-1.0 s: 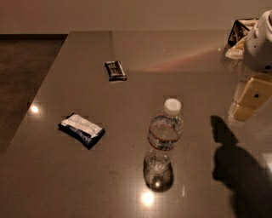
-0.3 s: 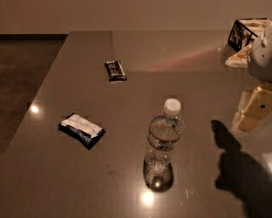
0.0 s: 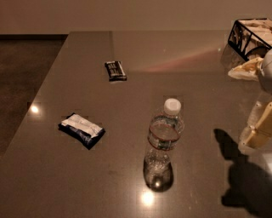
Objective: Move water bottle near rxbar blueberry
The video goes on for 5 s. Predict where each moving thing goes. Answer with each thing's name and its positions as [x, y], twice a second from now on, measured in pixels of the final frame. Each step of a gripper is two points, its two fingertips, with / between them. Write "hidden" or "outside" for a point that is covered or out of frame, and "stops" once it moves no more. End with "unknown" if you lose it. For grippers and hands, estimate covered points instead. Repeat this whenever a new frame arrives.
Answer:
clear water bottle with white cap: [164, 135] [164, 135] [164, 135] [164, 135] [164, 135] [161, 133] [153, 127] [137, 117] [120, 115] [115, 117] [109, 118]
robot gripper: [230, 74]/[244, 150] [218, 91]/[237, 176] [196, 100]/[213, 189] [179, 99]/[189, 182] [169, 98]/[170, 167] [159, 109]/[158, 143] [151, 106]/[149, 133] [133, 95]/[130, 122] [115, 93]/[112, 120] [109, 96]/[105, 122] [104, 99]/[99, 123]

